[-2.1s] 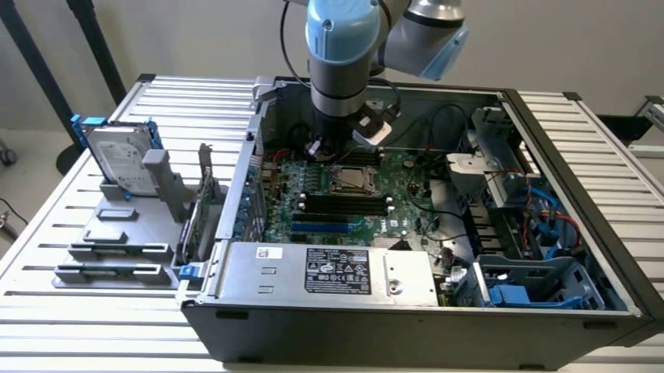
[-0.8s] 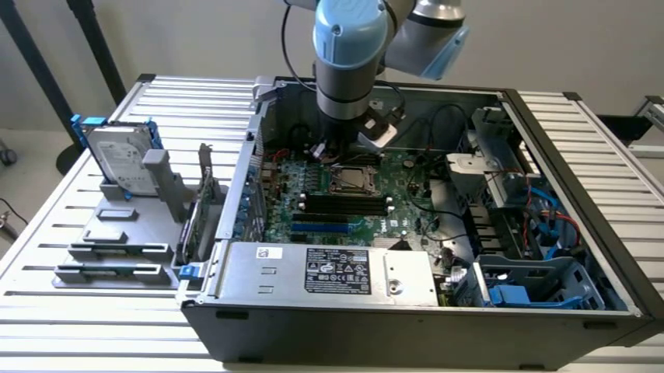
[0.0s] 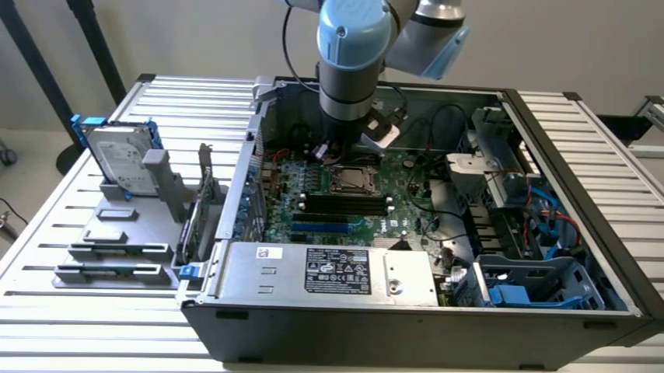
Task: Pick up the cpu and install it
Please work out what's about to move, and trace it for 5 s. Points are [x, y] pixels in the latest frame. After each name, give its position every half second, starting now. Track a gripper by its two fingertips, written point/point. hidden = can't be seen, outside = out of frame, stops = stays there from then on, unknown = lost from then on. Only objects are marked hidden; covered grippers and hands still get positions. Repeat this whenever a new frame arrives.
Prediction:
gripper: [340, 159]/[340, 159] [341, 160]/[341, 159] [342, 160]/[342, 160] [343, 160]/[343, 160] [344, 161]/[344, 161] [345, 161]/[345, 161] [346, 162]/[346, 161] [348, 162]/[348, 162] [349, 162]/[350, 162] stops

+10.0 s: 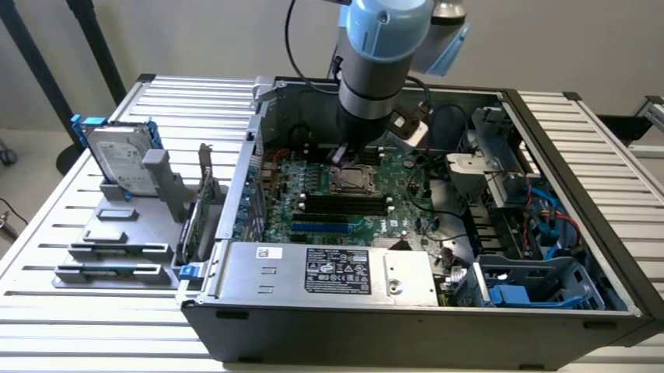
gripper: [351, 161]/[351, 161] [349, 162]/[349, 161] [346, 163]/[346, 163] [343, 165]/[343, 165] [341, 168]/[341, 168] [339, 171]/[339, 170] [338, 173]/[338, 173] [337, 177]/[337, 176] [334, 181]/[335, 180] [332, 185]/[332, 184] [329, 188]/[330, 188]

